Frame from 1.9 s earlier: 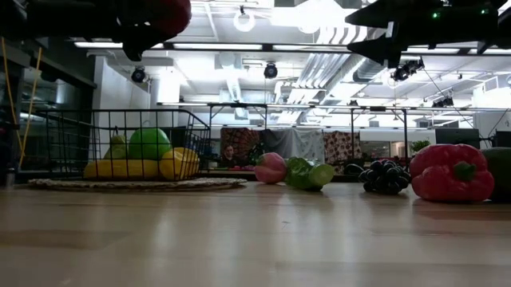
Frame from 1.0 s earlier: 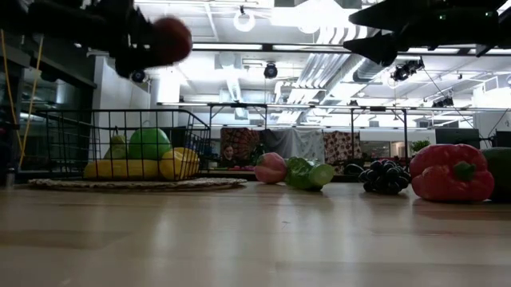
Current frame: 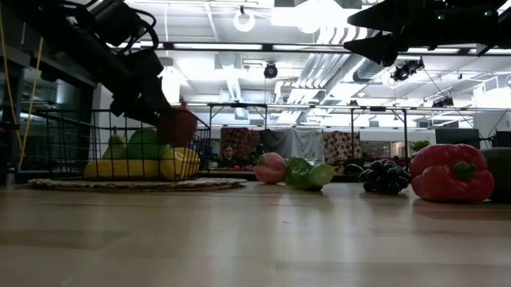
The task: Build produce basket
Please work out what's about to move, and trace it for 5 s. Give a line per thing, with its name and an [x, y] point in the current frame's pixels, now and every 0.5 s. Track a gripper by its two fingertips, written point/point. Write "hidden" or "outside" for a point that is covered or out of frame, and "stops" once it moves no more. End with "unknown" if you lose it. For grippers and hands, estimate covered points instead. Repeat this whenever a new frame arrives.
red pomegranate: [176, 127] [173, 135] stops
green lime: [148, 146] [140, 154] [137, 158] stops
green pear: [116, 155] [108, 155] stops
robot's left gripper: [163, 125]/[174, 119] [178, 86]/[187, 71] [174, 34]/[171, 14] [174, 35]/[171, 15] [174, 35]/[171, 15] [173, 39]/[173, 20] stops
robot's right gripper: [346, 23]/[343, 47] [346, 23]/[343, 47] [346, 24]/[343, 48] [346, 24]/[343, 48] [341, 50]/[351, 76] [390, 136]/[422, 137] [420, 156]/[454, 148] [426, 155]/[460, 146] [434, 172]/[465, 157] [425, 174]/[455, 160] [423, 173]/[452, 160]

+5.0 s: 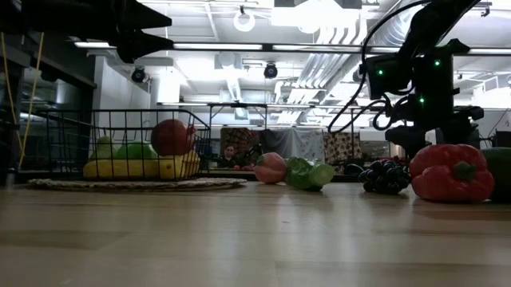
pink peach with leaf: hidden [393, 155] [330, 104] [290, 72] [271, 75] [246, 84] [243, 84] [240, 84] [240, 85] [217, 88] [184, 64]
robot's left gripper: [173, 43]/[172, 24] [173, 42]/[171, 23] [175, 45]/[173, 26] [186, 56]/[186, 39] [222, 63]/[224, 55] [238, 69]/[239, 70] [237, 79]/[237, 74] [240, 77]/[238, 71] [239, 79]/[238, 76] [217, 78]/[214, 76] [183, 56]/[179, 51]
robot's right gripper: [423, 173]/[452, 160] [381, 155]/[402, 147] [295, 75]/[302, 88] [295, 59]/[297, 77] [277, 58]/[274, 79] [247, 76]/[246, 94] [248, 70]/[244, 88] [247, 66]/[243, 84] [248, 69]/[244, 86] [254, 55]/[251, 73] [271, 57]/[266, 73]

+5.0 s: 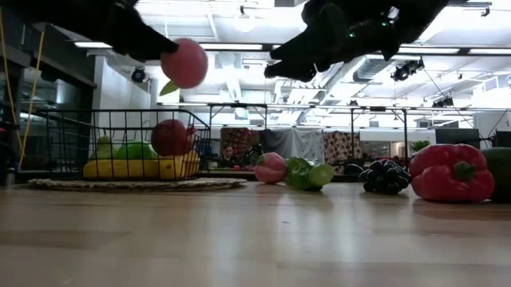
pink peach with leaf: [184, 64] [174, 80] [164, 97] [154, 113] [150, 130] [146, 143] stops
robot's left gripper: [183, 56]/[179, 51] [159, 32]/[156, 23] [151, 62]/[159, 56] [147, 106]/[161, 105] [151, 112]/[171, 115] [166, 72]/[180, 63] [170, 24]/[165, 1] [172, 28]/[167, 5] [174, 32]/[170, 10] stops
robot's right gripper: [271, 57]/[266, 73] [323, 33]/[322, 51] [323, 33]/[324, 50] [323, 33]/[324, 51] [323, 33]/[324, 51] [323, 39]/[324, 56] [323, 39]/[323, 58] [341, 106]/[361, 111] [418, 158]/[443, 143] [442, 174]/[466, 155] [438, 176]/[463, 159]

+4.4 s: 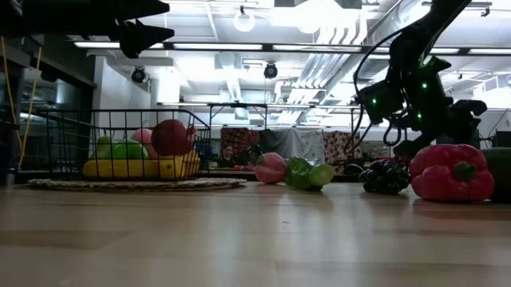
dark purple mangosteen: hidden hidden hidden [405, 153] [339, 118] [309, 98] [292, 79] [262, 67] [250, 74] [250, 78] [245, 64]
robot's left gripper: [174, 32]/[170, 10] [174, 32]/[170, 10] [174, 32]/[170, 10] [174, 32]/[170, 10] [174, 32]/[170, 10] [174, 32]/[170, 10] [184, 56]/[186, 39] [217, 71]/[218, 55] [237, 78]/[235, 66] [233, 78]/[229, 66] [239, 60]/[235, 44]
robot's right gripper: [442, 171]/[466, 152] [438, 176]/[463, 159] [442, 177]/[463, 163] [397, 156]/[414, 147] [319, 114]/[331, 117] [306, 92]/[314, 99] [296, 66]/[298, 78] [258, 52]/[259, 64] [250, 63]/[250, 73] [251, 76]/[254, 82] [244, 54]/[246, 64]

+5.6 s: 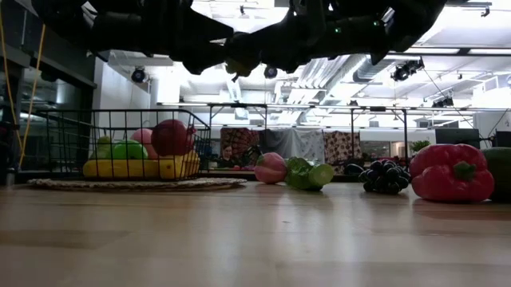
dark purple mangosteen: [242, 53] [240, 39] [239, 31] [239, 33] [239, 33] [239, 34] [239, 41] [206, 48] [165, 31] [142, 68] [141, 104]
robot's left gripper: [240, 51]/[233, 32] [241, 54]/[232, 35] [243, 45]/[235, 25] [245, 44]/[242, 33] [245, 45]/[242, 34] [245, 45]/[242, 34] [244, 50]/[243, 42] [213, 59]/[212, 55] [166, 32]/[163, 24] [144, 72]/[150, 66] [135, 112]/[146, 111]
robot's right gripper: [243, 44]/[244, 55] [241, 21]/[241, 36] [242, 21]/[241, 35] [243, 23]/[241, 37] [243, 24]/[241, 38] [243, 24]/[241, 37] [240, 28]/[243, 47] [253, 26]/[256, 41] [295, 43]/[300, 55] [308, 44]/[314, 56] [308, 43]/[314, 56]

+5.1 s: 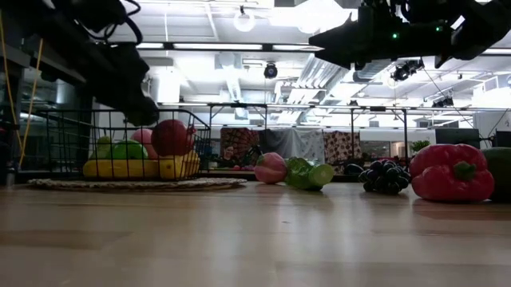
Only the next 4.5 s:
dark purple mangosteen: [142, 111] [131, 141] stops
robot's left gripper: [137, 114]/[149, 113] [139, 114]/[154, 110] [169, 71]/[179, 59] [181, 45]/[182, 25] stops
robot's right gripper: [308, 43]/[314, 56] [308, 45]/[313, 57] [308, 42]/[313, 61] [307, 68]/[319, 85] [386, 160]/[410, 155] [386, 164]/[415, 159] [383, 178]/[402, 176] [393, 179]/[399, 178] [389, 173]/[389, 173] [376, 162]/[376, 162]

